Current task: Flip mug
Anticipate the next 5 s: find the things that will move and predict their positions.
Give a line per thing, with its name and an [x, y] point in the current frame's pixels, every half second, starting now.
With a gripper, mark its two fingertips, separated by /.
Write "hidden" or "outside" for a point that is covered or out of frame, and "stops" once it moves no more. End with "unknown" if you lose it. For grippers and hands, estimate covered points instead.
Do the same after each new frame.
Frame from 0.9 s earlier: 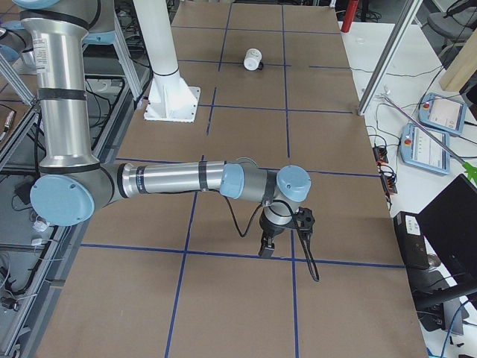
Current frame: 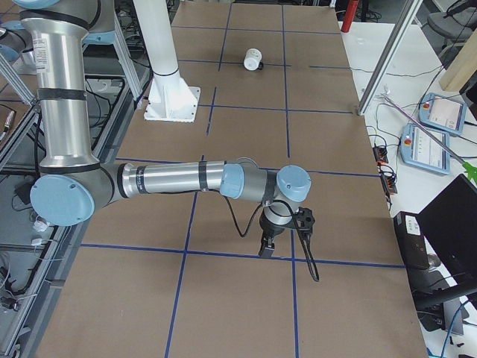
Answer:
white mug with black handle: [253, 60] [253, 60] [253, 60] [253, 60] [253, 60] [253, 60] [255, 60] [257, 60] [260, 61] [264, 69] [266, 79]
left gripper: outside outside [271, 17]/[271, 14] [262, 32]/[262, 29] [255, 45]/[255, 42] [255, 51]/[254, 49] [256, 54]/[255, 52] [258, 56]/[258, 54] [261, 59]/[261, 57] [267, 71]/[267, 68] [270, 85]/[269, 81]

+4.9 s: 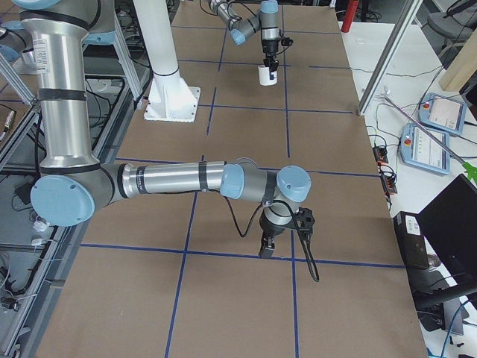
white mug with black handle: [268, 75] [260, 91] [258, 98] stops
left gripper: [272, 80]/[271, 76] [264, 97]/[264, 93] [263, 105]/[262, 100] [266, 87]/[264, 81] [270, 53]/[269, 48] [275, 20]/[274, 16] outside outside outside outside outside

